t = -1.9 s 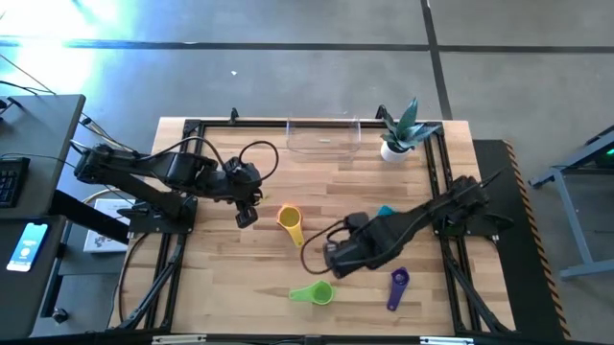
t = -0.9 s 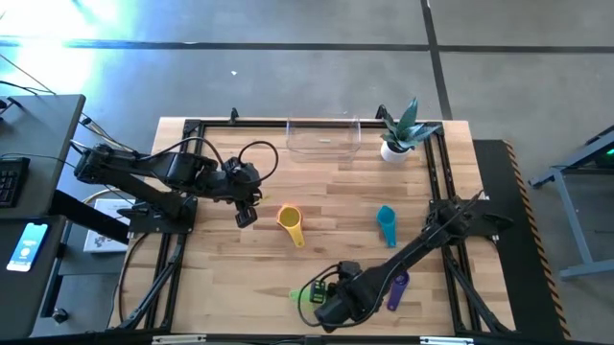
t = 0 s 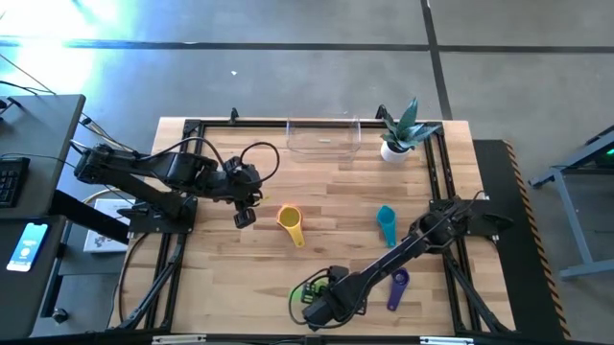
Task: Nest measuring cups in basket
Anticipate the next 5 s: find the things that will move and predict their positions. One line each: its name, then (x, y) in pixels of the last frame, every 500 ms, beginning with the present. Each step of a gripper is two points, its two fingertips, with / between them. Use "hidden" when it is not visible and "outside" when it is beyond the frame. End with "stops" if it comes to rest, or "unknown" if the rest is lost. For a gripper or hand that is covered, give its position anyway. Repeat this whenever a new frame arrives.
green measuring cup: (313, 292) (308, 293) (307, 293) (306, 265) (303, 235) (296, 227) (292, 223) stops
robot's left gripper: (259, 192)/(261, 197) (259, 192)/(260, 197) (257, 194)/(258, 200) (247, 191)/(248, 196) (235, 173)/(237, 178) (230, 163)/(233, 166) (229, 160)/(233, 163) stops
robot's right gripper: (326, 299)/(332, 301) (328, 296)/(330, 297) (330, 292)/(330, 292) (323, 249)/(323, 249) (305, 211)/(305, 211) (293, 205)/(293, 205) (292, 207)/(292, 207) (294, 210)/(294, 210) (292, 208)/(293, 207) (294, 207)/(295, 204) (317, 206)/(318, 203)

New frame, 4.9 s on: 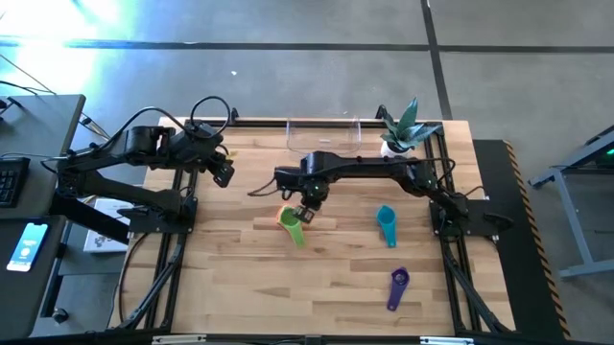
teal measuring cup: (387, 224) (387, 224) (387, 224) (387, 224) (387, 224) (387, 224) (384, 223) (368, 216) (348, 202) (329, 192) (320, 189)
robot's left gripper: (228, 157)/(232, 160) (229, 157)/(232, 161) (229, 157)/(232, 161) (229, 156)/(232, 160) (230, 156)/(233, 159) (230, 156)/(233, 159) (230, 156)/(233, 159) (227, 167)/(229, 171) (234, 190)/(236, 195) (245, 203)/(247, 206) (254, 210)/(256, 213)
robot's right gripper: (314, 204)/(315, 201) (333, 219)/(334, 216) (352, 220)/(354, 218) (381, 214)/(384, 212) (393, 216)/(400, 212) (392, 216)/(399, 213) (395, 214)/(396, 214) (374, 205)/(374, 205) (356, 190)/(356, 190) (336, 183)/(336, 183) (328, 179)/(328, 179)

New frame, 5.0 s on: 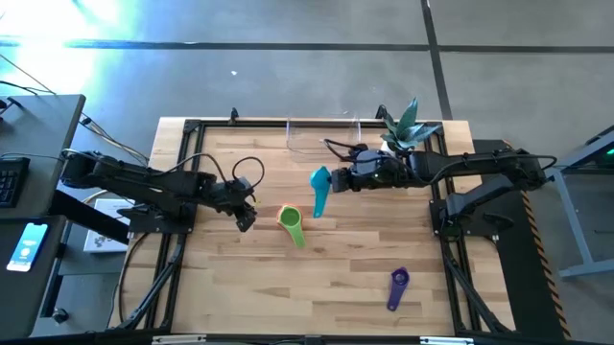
green measuring cup: (292, 224) (292, 224) (294, 225) (304, 226) (314, 226) stops
teal measuring cup: (320, 189) (322, 192) (323, 194) (325, 196) (323, 203) (318, 219) (315, 225) stops
yellow measuring cup: (291, 224) (291, 224) (293, 225) (303, 226) (313, 226) stops
red-orange measuring cup: (291, 223) (291, 223) (293, 224) (303, 225) (312, 225) stops
robot's left gripper: (254, 210)/(256, 213) (266, 216)/(268, 219) (276, 219)/(278, 222) (288, 220)/(290, 223) (291, 220)/(293, 223) (283, 200)/(285, 203) (280, 185)/(282, 188) (280, 184)/(282, 187) (279, 184)/(281, 186) (279, 184)/(281, 186) (278, 192)/(280, 194)
robot's right gripper: (328, 179)/(328, 179) (329, 183)/(329, 183) (330, 184)/(330, 184) (332, 185)/(332, 185) (330, 192)/(330, 192) (323, 206)/(323, 206) (320, 215)/(320, 215) stops

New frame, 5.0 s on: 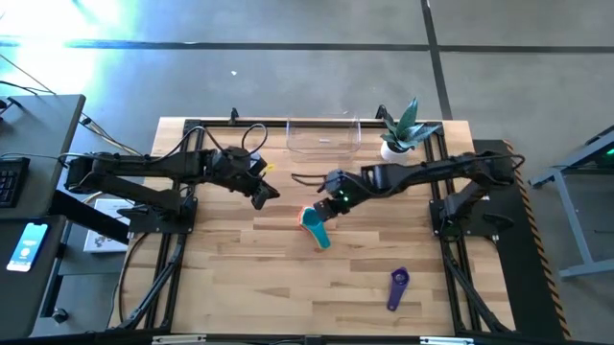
purple measuring cup: (398, 287) (398, 287) (398, 287) (398, 287) (398, 287) (399, 288) (397, 288) (378, 280) (358, 248) (329, 223) (316, 220)
robot's left gripper: (278, 192)/(280, 194) (273, 202)/(274, 205) (273, 203)/(274, 207) (273, 203)/(274, 206) (273, 203)/(274, 206) (273, 200)/(275, 203) (273, 200)/(275, 204) (265, 207)/(266, 210) (253, 204)/(255, 207) (247, 204)/(249, 207) (247, 204)/(249, 206)
robot's right gripper: (320, 214)/(323, 212) (345, 244)/(349, 244) (376, 266)/(381, 267) (385, 276)/(390, 276) (388, 279)/(394, 279) (391, 278)/(396, 278) (395, 280)/(396, 280) (374, 272)/(375, 272) (352, 241)/(352, 241) (318, 216)/(318, 216) (312, 219)/(312, 219)

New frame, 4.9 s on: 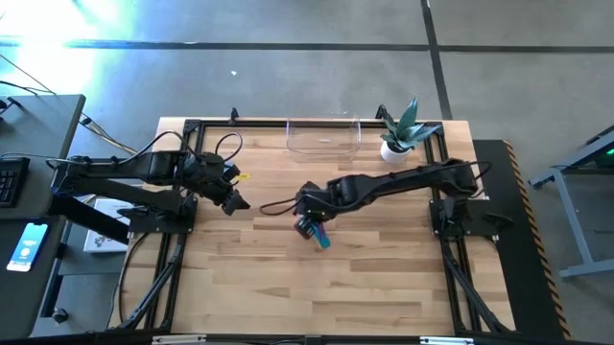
robot's left gripper: (247, 204)/(249, 206) (247, 204)/(249, 206) (247, 204)/(249, 207) (247, 203)/(249, 206) (237, 194)/(238, 197) (231, 195)/(231, 199) (232, 197)/(232, 201) (240, 200)/(240, 205) stops
robot's right gripper: (308, 216)/(308, 216) (311, 223)/(311, 223) (309, 225)/(311, 223) (307, 222)/(309, 218) (290, 201)/(293, 197) (286, 195)/(290, 192) (287, 198)/(291, 196) (287, 202)/(291, 200) (321, 210)/(325, 208) (328, 212)/(333, 209) (325, 222)/(330, 218)

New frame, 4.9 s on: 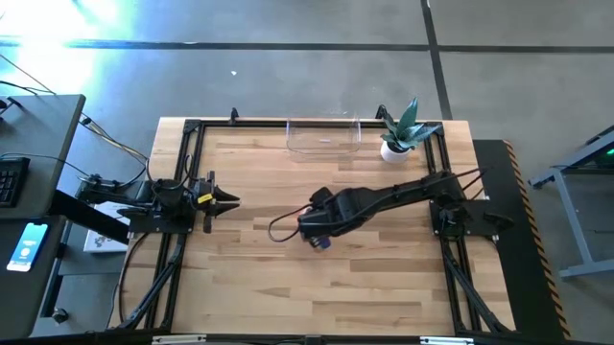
robot's right gripper: (327, 220)/(331, 217) (319, 230)/(335, 218) (311, 237)/(331, 224) (308, 244)/(329, 232) (311, 239)/(330, 228) (313, 237)/(328, 229) (315, 237)/(322, 233) (316, 239)/(323, 235) (315, 239)/(322, 236) (315, 237)/(322, 234) (315, 231)/(322, 227)

